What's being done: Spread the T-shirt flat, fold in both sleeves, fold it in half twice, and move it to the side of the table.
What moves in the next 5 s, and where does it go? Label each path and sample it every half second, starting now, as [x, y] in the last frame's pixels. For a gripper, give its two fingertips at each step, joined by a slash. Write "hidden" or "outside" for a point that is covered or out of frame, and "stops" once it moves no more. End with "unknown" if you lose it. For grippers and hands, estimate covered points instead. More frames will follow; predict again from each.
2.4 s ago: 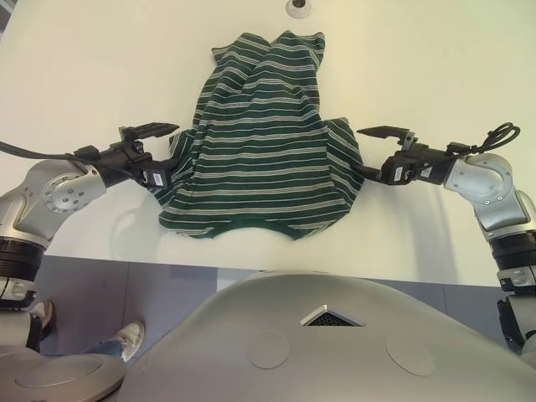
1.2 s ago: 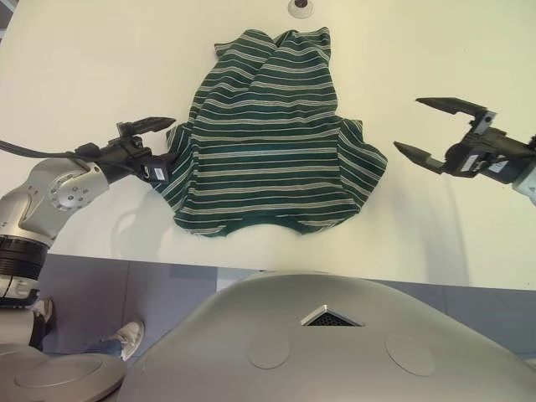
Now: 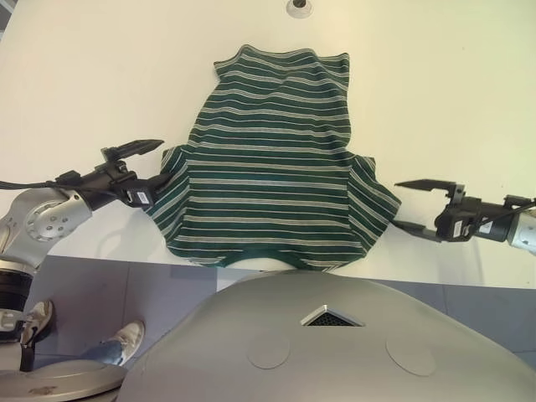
green striped T-shirt: [272, 168] [265, 168] [266, 170] [276, 181] [279, 187] [282, 192] [285, 196] [285, 189] [285, 187] [281, 182] [281, 176]
left gripper: [164, 142]/[173, 174] [147, 130]/[167, 169] [142, 50]/[179, 94] [187, 27]/[209, 68] [190, 31]/[206, 71] [193, 35]/[204, 74] [190, 30]/[198, 69] [242, 34]/[258, 77] [260, 87]/[268, 123] [244, 84]/[253, 118] [238, 82]/[248, 117]
right gripper: [394, 184]/[389, 220] [392, 92]/[371, 137] [316, 109]/[310, 146] [308, 152]/[309, 185] [309, 160]/[310, 192] [309, 168]/[310, 199] [309, 173]/[311, 204] [316, 125]/[313, 162] [370, 40]/[346, 85] [365, 46]/[345, 86] [361, 40]/[344, 77]

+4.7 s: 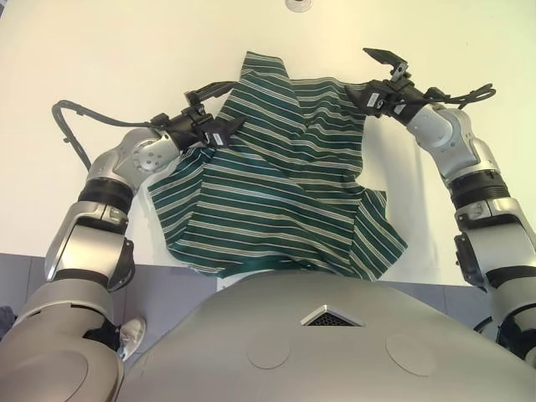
green striped T-shirt: [279, 180] [282, 173] [286, 168] [286, 168] [287, 164] [292, 157] [299, 150] stops
left gripper: [238, 83]/[247, 116] [238, 82]/[248, 117] [219, 64]/[234, 99] [208, 48]/[231, 84] [203, 39]/[231, 76] [194, 53]/[223, 89] [175, 73]/[206, 109] [143, 111]/[171, 146] [147, 156]/[162, 186] [166, 159]/[177, 188] [179, 169]/[185, 188]
right gripper: [363, 49]/[344, 86] [359, 34]/[343, 71] [389, 12]/[363, 57] [391, 30]/[363, 64] [372, 60]/[352, 98] [383, 50]/[359, 87] [409, 22]/[374, 61] [410, 27]/[374, 68] [405, 42]/[373, 84] [402, 43]/[368, 84] [399, 44]/[366, 85]

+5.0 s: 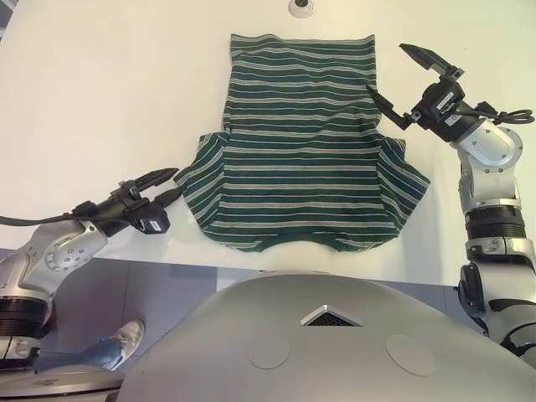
green striped T-shirt: [301, 147] [304, 147] [306, 147] [308, 147] stops
left gripper: [179, 169]/[185, 188] [195, 168]/[199, 181] [212, 166]/[213, 175] [228, 165]/[227, 169] [257, 169]/[257, 172] [269, 168]/[268, 177] [268, 161]/[271, 190] [271, 144]/[277, 174] [267, 142]/[275, 172] stops
right gripper: [399, 44]/[366, 85] [398, 44]/[365, 85] [396, 44]/[363, 85] [395, 44]/[362, 85] [393, 44]/[360, 86] [388, 49]/[357, 90] [400, 73]/[372, 114] [462, 151]/[444, 185] [446, 167]/[434, 197] [429, 170]/[423, 191] [415, 175]/[414, 185]

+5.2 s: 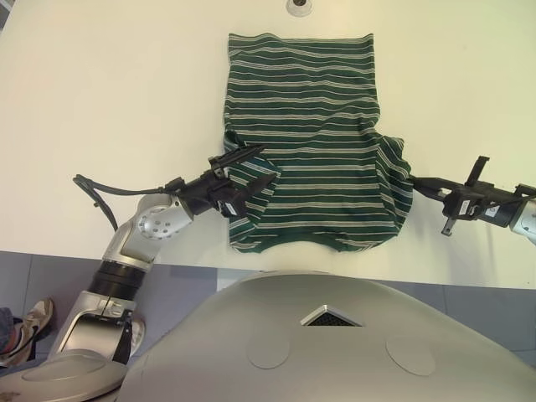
left gripper: [266, 146]/[277, 174] [270, 144]/[279, 174] [268, 143]/[277, 173] [267, 145]/[278, 175] [248, 160]/[257, 188] [235, 202]/[236, 228] [233, 219]/[231, 244] [238, 213]/[237, 239] [241, 210]/[239, 237] [241, 216]/[239, 235] [241, 221]/[240, 233]
right gripper: [410, 178]/[410, 183] [389, 169]/[389, 174] [362, 177]/[363, 181] [348, 174]/[346, 193] [388, 153]/[376, 195] [400, 179]/[394, 228] [384, 207]/[386, 247] [377, 214]/[378, 236] [370, 224]/[370, 228] [367, 217]/[367, 228] [363, 210]/[365, 229]

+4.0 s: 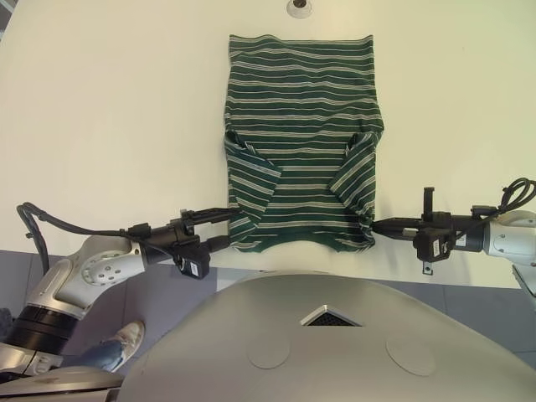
green striped T-shirt: [301, 142] [301, 142] [301, 142] [301, 142] [302, 145] [303, 149] [303, 158] [303, 169] [302, 143] [299, 114] [295, 98]
left gripper: [241, 210]/[239, 237] [241, 216]/[239, 235] [241, 221]/[240, 233] [241, 227]/[240, 231] [240, 230]/[239, 234] [238, 234]/[237, 237] [235, 230]/[234, 234] [232, 224]/[231, 229] [232, 158]/[233, 163] [227, 90]/[230, 93] [219, 57]/[222, 60]
right gripper: [370, 224]/[370, 228] [367, 217]/[367, 228] [363, 210]/[365, 229] [360, 203]/[362, 229] [368, 214]/[369, 230] [375, 224]/[375, 230] [382, 230]/[382, 235] [387, 235]/[387, 240] [380, 166]/[380, 170] [371, 98]/[369, 102] [367, 64]/[365, 69]

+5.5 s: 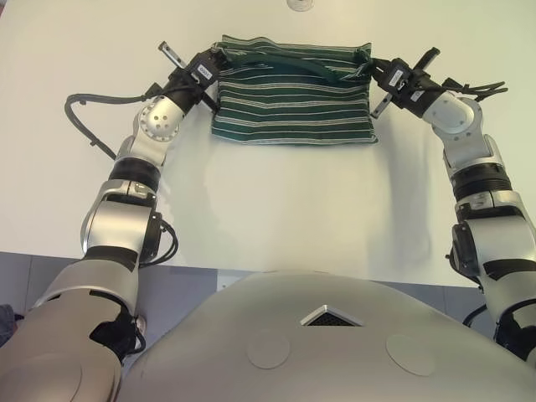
green striped T-shirt: [294, 93] [296, 92] [295, 90] [295, 90] [294, 112] [293, 140] [292, 152] [292, 152] [297, 140] [307, 120] [320, 115]
left gripper: [222, 52]/[225, 55] [230, 52]/[234, 55] [186, 24]/[218, 29] [150, 5]/[187, 11] [140, 4]/[177, 11] [136, 7]/[173, 15] [136, 9]/[173, 19] [140, 13]/[176, 23] [146, 17]/[181, 27] [149, 14]/[187, 23] [146, 0]/[198, 0]
right gripper: [368, 60]/[366, 64] [357, 61]/[355, 65] [395, 25]/[363, 43] [383, 22]/[348, 77] [362, 48]/[333, 111] [342, 80]/[321, 142] [350, 75]/[325, 137] [348, 53]/[323, 116] [288, 48]/[276, 109] [295, 30]/[270, 78] [319, 24]/[285, 72]

